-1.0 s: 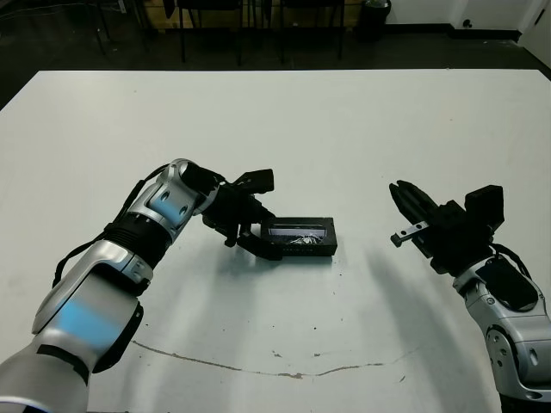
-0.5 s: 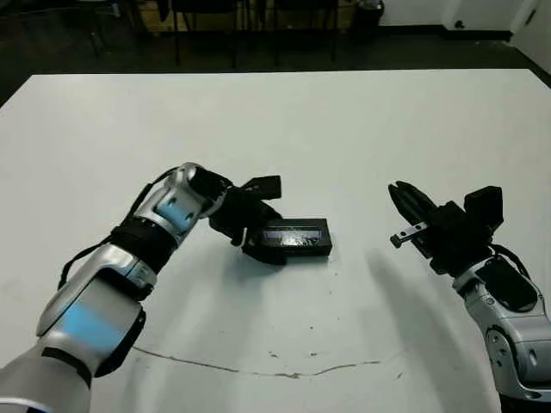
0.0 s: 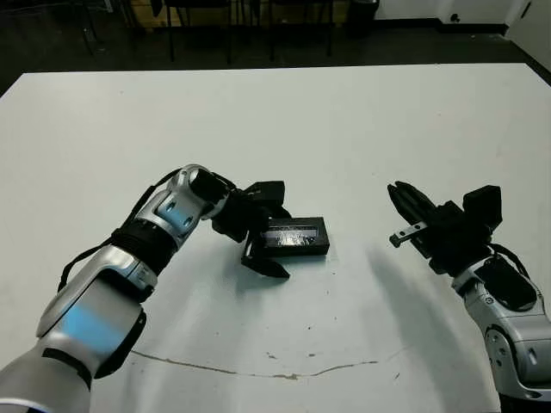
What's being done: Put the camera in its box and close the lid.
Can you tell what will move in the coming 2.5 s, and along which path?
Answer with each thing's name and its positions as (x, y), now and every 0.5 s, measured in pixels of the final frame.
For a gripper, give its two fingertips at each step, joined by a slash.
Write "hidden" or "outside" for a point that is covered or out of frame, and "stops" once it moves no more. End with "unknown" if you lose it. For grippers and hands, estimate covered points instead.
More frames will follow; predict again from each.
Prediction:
left gripper: (289, 276)/(292, 219) (243, 255)/(239, 200) (197, 233)/(186, 182) (275, 161)/(247, 142) (308, 216)/(304, 213) (306, 218)/(302, 215)

